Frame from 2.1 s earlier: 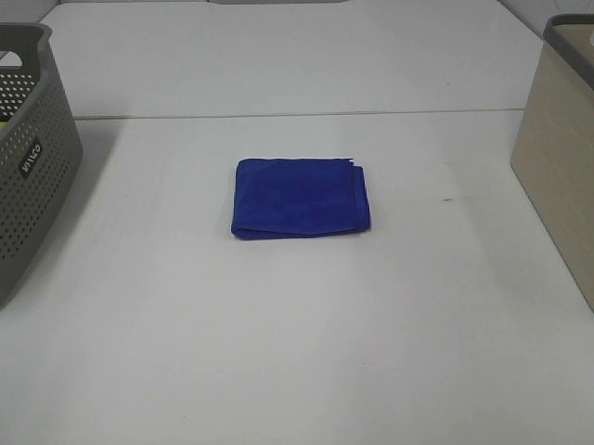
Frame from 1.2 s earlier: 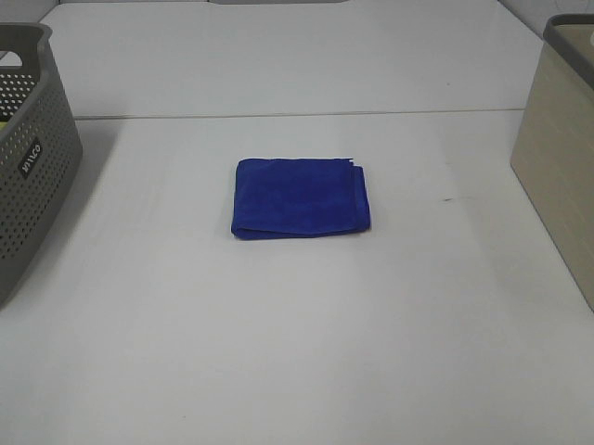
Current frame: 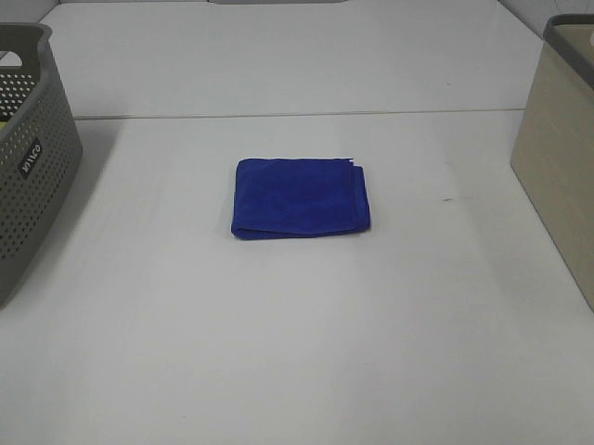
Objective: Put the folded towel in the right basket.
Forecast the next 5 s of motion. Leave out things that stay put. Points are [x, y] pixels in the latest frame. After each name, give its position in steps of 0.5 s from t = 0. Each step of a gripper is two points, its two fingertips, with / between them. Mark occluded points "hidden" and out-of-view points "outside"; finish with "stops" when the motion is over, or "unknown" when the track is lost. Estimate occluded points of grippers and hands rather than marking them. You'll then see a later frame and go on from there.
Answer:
folded blue towel: [301, 198] [301, 198] [301, 198] [301, 198] [301, 198] [301, 198] [301, 198] [299, 199] [292, 200] [284, 202] [370, 72]
black robot gripper: outside outside outside outside outside [422, 89]/[493, 132] [347, 128]/[407, 159] [338, 176]/[393, 198] [322, 183]/[359, 192] [306, 189]/[324, 186] [363, 37]/[377, 34]

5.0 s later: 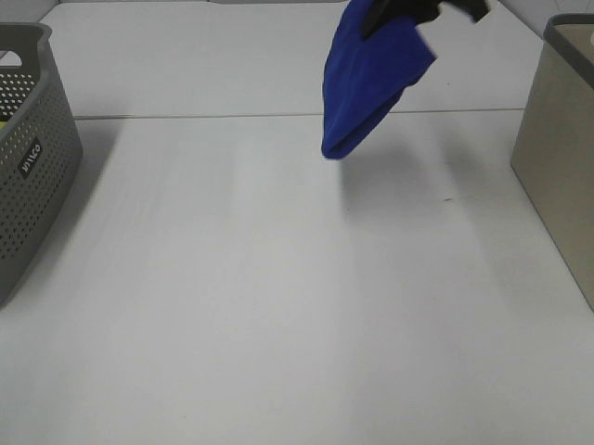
folded blue towel: [370, 72] [533, 9] hidden hidden hidden hidden hidden hidden hidden hidden hidden

